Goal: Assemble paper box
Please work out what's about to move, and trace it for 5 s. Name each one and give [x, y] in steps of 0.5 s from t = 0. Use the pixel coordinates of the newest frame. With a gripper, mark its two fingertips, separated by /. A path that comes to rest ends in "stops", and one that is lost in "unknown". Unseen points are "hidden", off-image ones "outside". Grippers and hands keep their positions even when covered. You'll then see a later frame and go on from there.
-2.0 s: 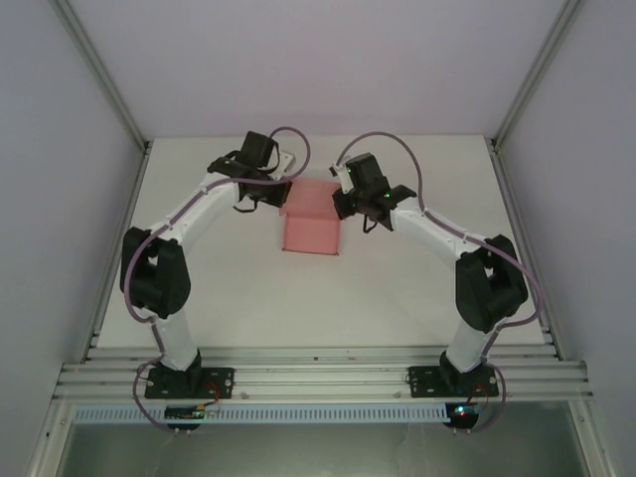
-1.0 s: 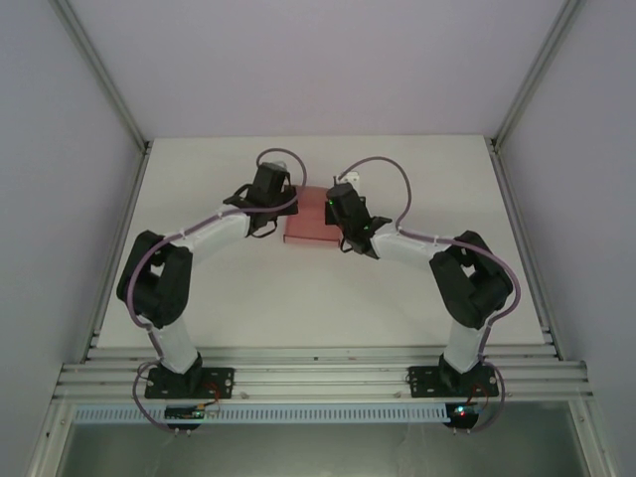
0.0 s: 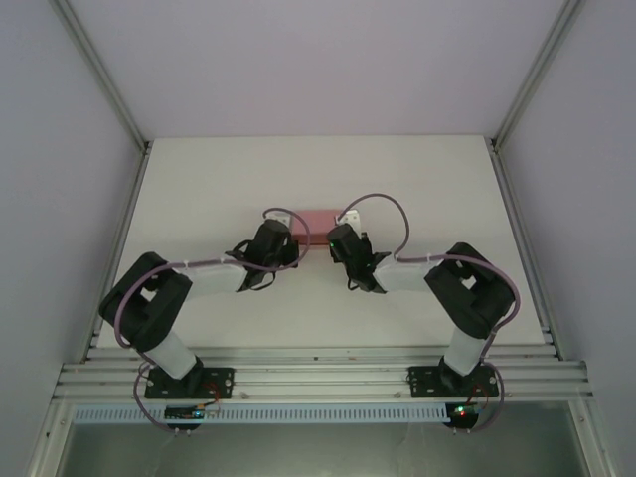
pink paper box: [316, 229] [316, 228] [318, 229] [317, 229] [316, 231] [312, 234] [311, 234] [310, 231] [320, 227] [332, 233] [338, 236]
robot's left gripper: [296, 241]/[297, 241] [282, 239]/[304, 242] [272, 218]/[306, 221] [270, 228]/[297, 220] [290, 229]/[301, 226] [289, 231]/[293, 228] [289, 232]/[291, 230] [287, 230]/[290, 227] [276, 206]/[293, 205] [319, 216]/[335, 248] [314, 217]/[325, 249]
robot's right gripper: [342, 233]/[346, 232] [330, 237]/[359, 231] [328, 232]/[362, 221] [335, 219]/[361, 219] [332, 229]/[355, 230] [332, 223]/[358, 229] [323, 228]/[341, 239] [323, 223]/[330, 229] [334, 220]/[340, 229] [344, 221]/[349, 232] [351, 225]/[355, 238]

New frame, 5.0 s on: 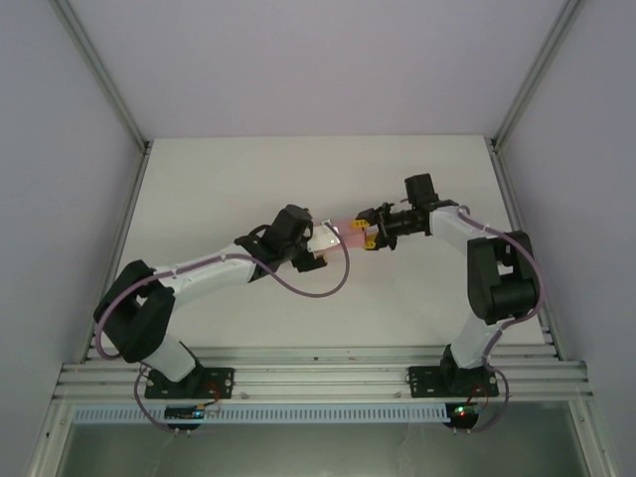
pink paper box: [338, 236] [337, 236] [329, 243] [323, 256] [322, 260] [322, 260] [320, 258] [320, 258] stops
robot's left gripper: [314, 217]/[326, 249] [318, 225]/[323, 241] [309, 233]/[312, 246] [306, 252]/[308, 265] [306, 254]/[308, 267] [306, 254]/[308, 267] [305, 252]/[308, 265] [305, 250]/[309, 263] [307, 231]/[317, 260] [273, 228]/[293, 252] [274, 238]/[289, 251]
robot's right gripper: [351, 225]/[355, 238] [348, 220]/[354, 240] [382, 183]/[403, 202] [376, 207]/[401, 203] [343, 239]/[358, 223] [350, 238]/[350, 238] [344, 235]/[345, 235] [346, 237]/[346, 236] stops

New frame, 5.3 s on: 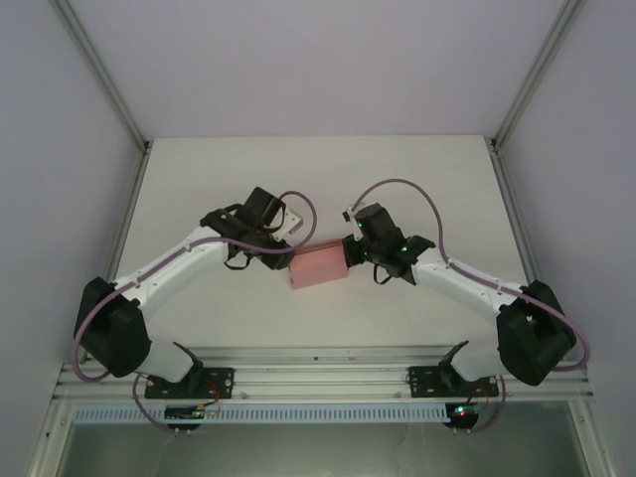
pink paper box: [319, 264] [320, 263] [323, 265] [323, 264] [326, 268] [329, 268] [333, 268] [336, 268] stops
robot's left gripper: [279, 244]/[290, 253] [288, 248]/[288, 248] [296, 245]/[296, 245] [297, 249]/[297, 249] [299, 253]/[299, 253] [304, 264]/[304, 264] [306, 262]/[306, 262] [309, 261]/[309, 261] [302, 265]/[313, 269] [288, 248]/[320, 251] [309, 264]/[318, 265]
robot's right gripper: [345, 240]/[345, 240] [346, 240]/[346, 240] [352, 248]/[352, 247] [353, 249]/[353, 249] [354, 250]/[354, 250] [359, 261]/[359, 261] [353, 265]/[372, 261] [358, 245]/[381, 243] [364, 250]/[382, 252] stops

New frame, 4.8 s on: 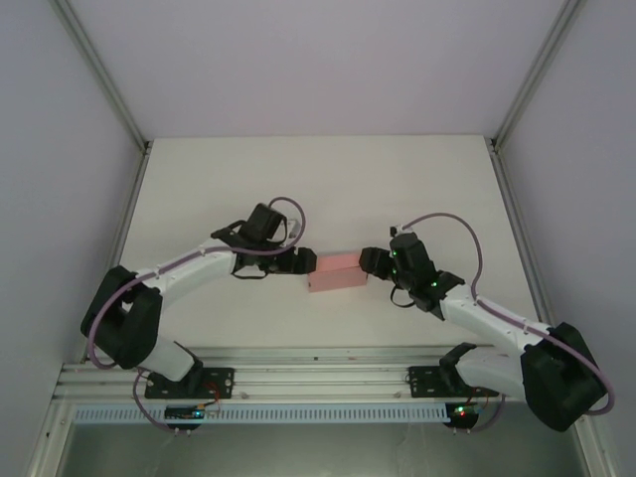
pink paper box: [337, 270] [341, 269] [342, 269] [342, 269] [342, 269] [342, 269] [337, 237] [330, 220] stops
robot's left gripper: [294, 263]/[316, 264] [315, 263]/[315, 263] [308, 259]/[320, 260] [266, 213]/[298, 214] [208, 224]/[242, 218] [203, 226]/[238, 220] [201, 225]/[237, 219] [201, 227]/[236, 221] [201, 229]/[236, 223] [199, 226]/[234, 220] [179, 238]/[214, 233]
robot's right gripper: [364, 253]/[381, 256] [367, 252]/[371, 253] [364, 251]/[378, 253] [348, 230]/[375, 216] [339, 273]/[338, 239] [341, 282]/[337, 254] [339, 255]/[338, 242] [327, 213]/[328, 201] [328, 234]/[328, 204] [334, 217]/[350, 183] [421, 236]/[456, 234]

